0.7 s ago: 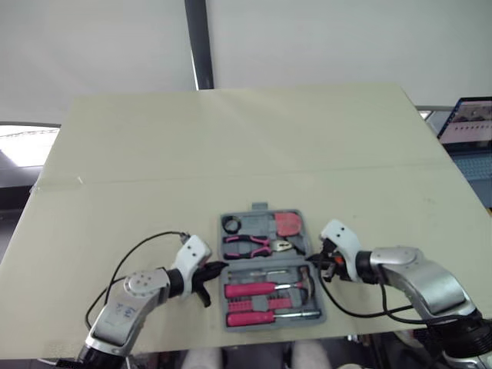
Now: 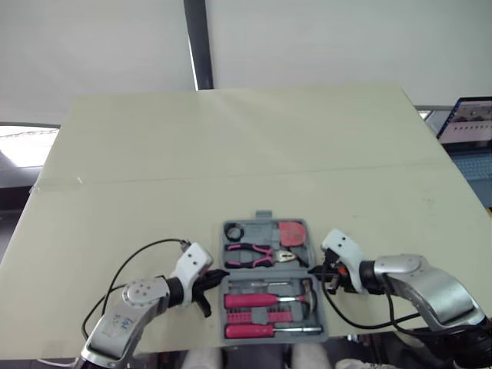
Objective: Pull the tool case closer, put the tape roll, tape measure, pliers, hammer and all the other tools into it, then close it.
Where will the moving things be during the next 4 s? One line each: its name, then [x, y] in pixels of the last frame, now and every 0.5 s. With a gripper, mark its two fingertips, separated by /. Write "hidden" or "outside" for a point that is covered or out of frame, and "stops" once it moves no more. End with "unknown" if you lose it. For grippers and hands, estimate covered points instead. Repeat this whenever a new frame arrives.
gray tool case: [271, 280] [271, 280] [271, 280] [271, 280] [271, 280] [267, 281] [264, 282] [266, 298] [270, 306]
left gripper: [229, 273]/[227, 275] [231, 288]/[229, 291] [232, 303]/[231, 306] [234, 317]/[233, 320] [238, 325]/[235, 327] [241, 324]/[239, 326] [235, 318]/[233, 321] [198, 300]/[197, 302] [146, 298]/[144, 300]
right gripper: [307, 271]/[311, 273] [312, 260]/[315, 261] [317, 248]/[319, 249] [318, 236]/[320, 237] [307, 225]/[311, 225] [290, 221]/[295, 223] [286, 227]/[292, 227] [307, 252]/[311, 242] [334, 281]/[347, 268]

